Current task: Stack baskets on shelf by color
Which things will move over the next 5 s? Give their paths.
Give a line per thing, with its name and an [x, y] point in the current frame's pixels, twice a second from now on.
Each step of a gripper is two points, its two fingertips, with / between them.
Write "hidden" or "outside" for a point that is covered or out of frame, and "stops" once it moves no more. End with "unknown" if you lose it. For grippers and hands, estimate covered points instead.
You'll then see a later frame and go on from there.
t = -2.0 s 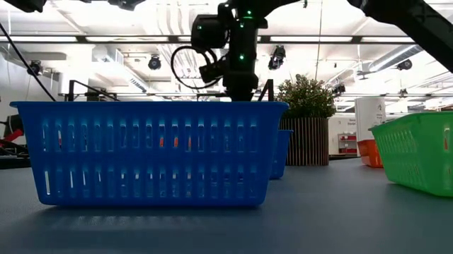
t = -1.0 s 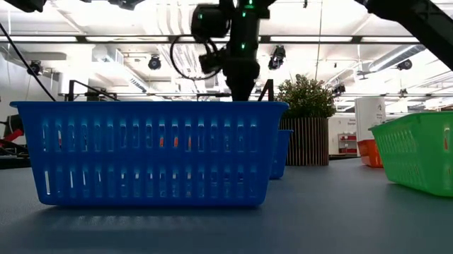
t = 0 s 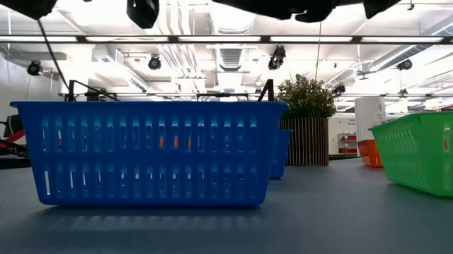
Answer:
green plastic basket: hidden hidden hidden hidden hidden hidden hidden [79, 17] [170, 37] [216, 54] [228, 77]
robot's left gripper: outside [146, 26]/[148, 12] outside outside outside outside outside outside [172, 19]/[172, 19] [208, 45]/[208, 45] [220, 77]/[220, 77]

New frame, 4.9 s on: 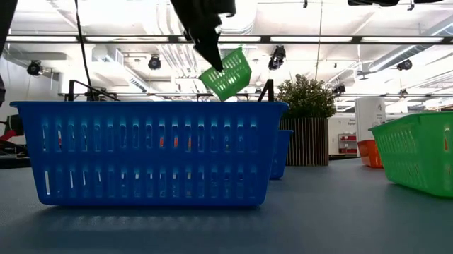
green plastic basket: [226, 75] [232, 87] hidden hidden hidden hidden hidden hidden hidden hidden hidden
robot's left gripper: [219, 71]/[219, 71] [225, 87]/[225, 87] [226, 93]/[227, 93] [230, 76]/[232, 75] [238, 52]/[237, 50] [214, 52]/[210, 51] [178, 50]/[173, 51] [175, 32]/[171, 33] [198, 21]/[196, 19] [215, 30]/[214, 24] [219, 71]/[216, 69]
robot's right gripper: outside outside outside outside outside outside outside [286, 50]/[286, 50] [261, 13]/[261, 13] [274, 5]/[274, 5] [281, 1]/[281, 1]

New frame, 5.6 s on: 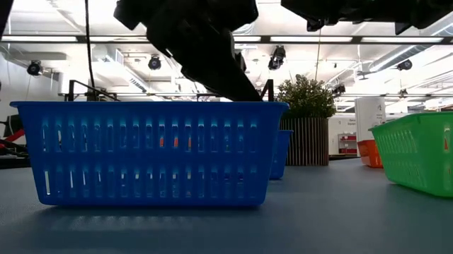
blue plastic basket: [248, 155] [248, 155] [248, 155] [242, 136] [203, 68] [143, 68] [130, 97] [125, 110] [123, 117] [121, 125] [121, 126]
robot's left gripper: [259, 105]/[257, 103] [268, 120]/[267, 118] [268, 137]/[269, 135] [267, 124]/[267, 124] [212, 35]/[212, 35] [149, 54]/[149, 54] [136, 88]/[136, 88] [133, 101]/[133, 101] [133, 102]/[132, 102] [134, 99]/[132, 100] [147, 97]/[147, 97]

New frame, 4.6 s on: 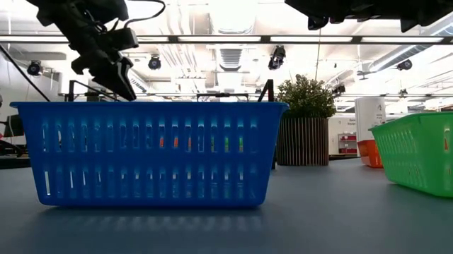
robot's left gripper: [134, 97]/[132, 98] [147, 106]/[147, 106] [145, 114]/[145, 115] [131, 108]/[130, 109] [132, 122]/[132, 122] [144, 99]/[144, 99] outside outside outside outside [162, 23]/[162, 23]
robot's right gripper: outside outside outside outside outside outside outside outside [372, 67]/[372, 67] [400, 102]/[401, 102] [383, 116]/[397, 114]

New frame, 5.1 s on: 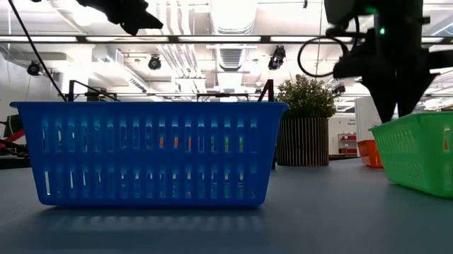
orange plastic basket: [427, 152] [429, 143] [427, 152] [425, 152] [351, 98] [277, 45] [227, 34] [192, 51] [186, 77] [181, 103] [180, 116]
orange plastic basket: [381, 154] [381, 154] [381, 154] [381, 154] [377, 154] [373, 153] stops
robot's left gripper: [160, 23]/[161, 24] [159, 23]/[159, 23] [160, 23]/[160, 23] [160, 24]/[160, 24] [160, 24]/[160, 24] [160, 24]/[160, 24] [156, 20]/[156, 20] [134, 18]/[134, 18] stops
robot's right gripper: [386, 122]/[400, 119] [392, 145]/[404, 140] [389, 141]/[406, 136] [384, 150]/[391, 148] [375, 118]/[375, 118] [317, 6]/[317, 6] outside [200, 50]/[200, 50] [186, 93]/[186, 93] [186, 104]/[186, 104] [190, 103]/[192, 101]

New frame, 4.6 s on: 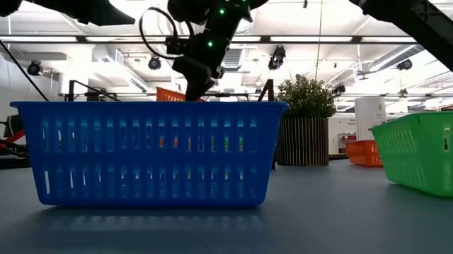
orange plastic basket: [180, 108] [180, 119] [181, 129] stops
blue plastic basket: [150, 152] [150, 152] [150, 152] [150, 152] [150, 152] [150, 152] [150, 152] [150, 152] [150, 152] [160, 146] [181, 90]
robot's left gripper: [133, 19]/[133, 19] [134, 19]/[134, 19] [145, 4]/[145, 4] outside [179, 7]/[179, 7] [190, 2]/[189, 1] [166, 39]/[166, 39] [83, 75]/[41, 66] [86, 114]/[33, 117] [87, 144]/[62, 148] [136, 77]/[136, 77]
robot's right gripper: [187, 104]/[188, 104] [195, 99]/[197, 98] [211, 65]/[211, 65] [234, 37]/[234, 37] [271, 43]/[271, 43] [279, 33]/[279, 33] [283, 36]/[283, 36] [284, 38]/[284, 38] [284, 39]/[284, 39] [285, 41]/[285, 41] [287, 47]/[287, 47]

